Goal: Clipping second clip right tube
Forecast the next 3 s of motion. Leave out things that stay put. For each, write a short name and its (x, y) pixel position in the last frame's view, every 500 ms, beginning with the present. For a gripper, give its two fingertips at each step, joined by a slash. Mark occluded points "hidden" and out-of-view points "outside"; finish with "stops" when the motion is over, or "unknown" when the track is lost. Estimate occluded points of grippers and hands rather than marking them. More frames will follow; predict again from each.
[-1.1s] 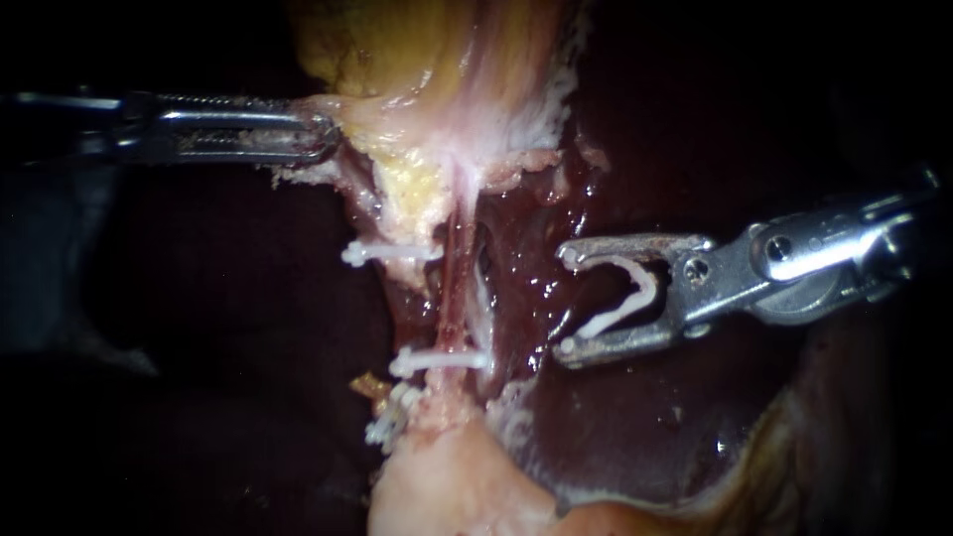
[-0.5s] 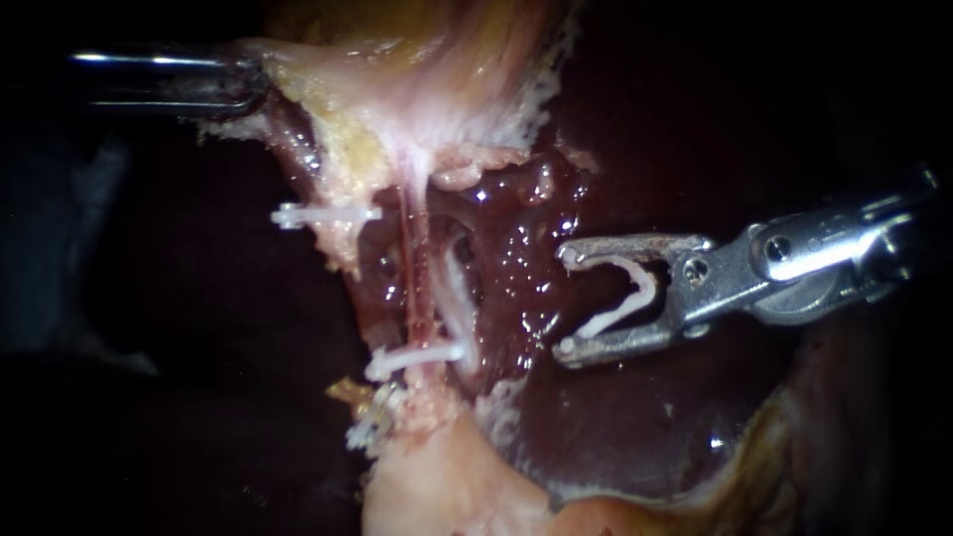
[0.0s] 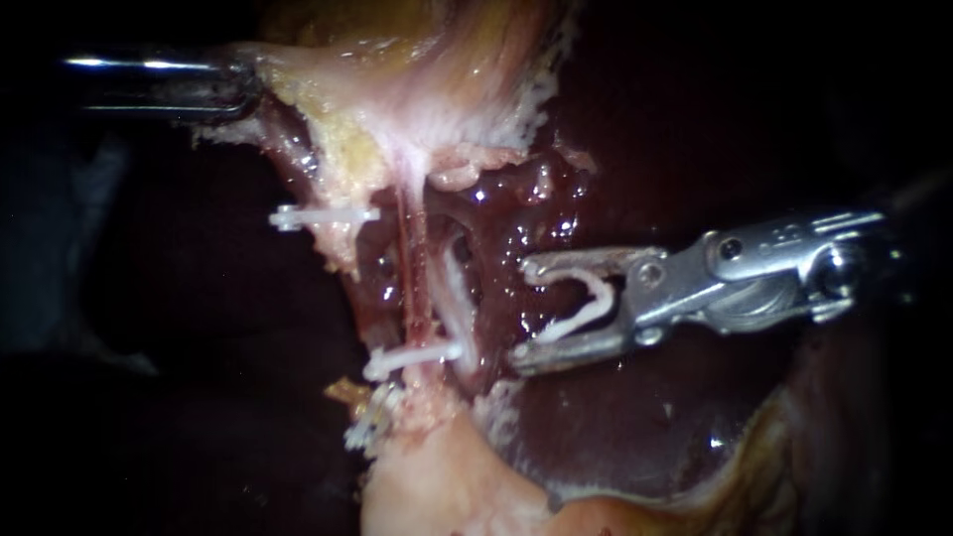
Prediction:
white surgical clip: (572, 302) (472, 311) (423, 322) (402, 362) (394, 404) (389, 400) (384, 392)
thin red tissue tube: (417, 268) (421, 271) (420, 271) (402, 286) (398, 301) stops
left gripper: (261, 77)/(255, 103) (270, 86)/(265, 110) (271, 88)/(267, 113) stops
right gripper: (524, 268)/(512, 360) (438, 280)/(414, 362) (377, 292)/(360, 368) (348, 337)/(340, 415) (331, 379)/(330, 462) (326, 389)/(326, 441) (323, 389)/(323, 402)

